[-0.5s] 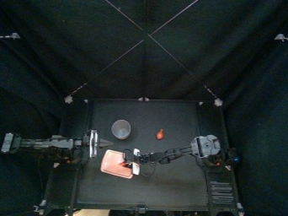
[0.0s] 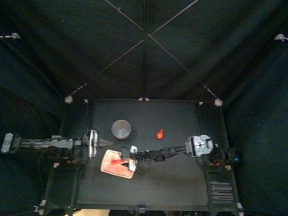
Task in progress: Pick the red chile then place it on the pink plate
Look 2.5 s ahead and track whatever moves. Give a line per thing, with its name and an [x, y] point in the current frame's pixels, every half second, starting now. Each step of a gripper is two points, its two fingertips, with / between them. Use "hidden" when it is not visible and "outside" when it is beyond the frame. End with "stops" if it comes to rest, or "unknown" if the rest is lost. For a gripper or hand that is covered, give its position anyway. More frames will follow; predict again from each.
right gripper: [118, 154]/[120, 164] [139, 148]/[140, 158] [160, 142]/[160, 151] [175, 141]/[175, 149] stops

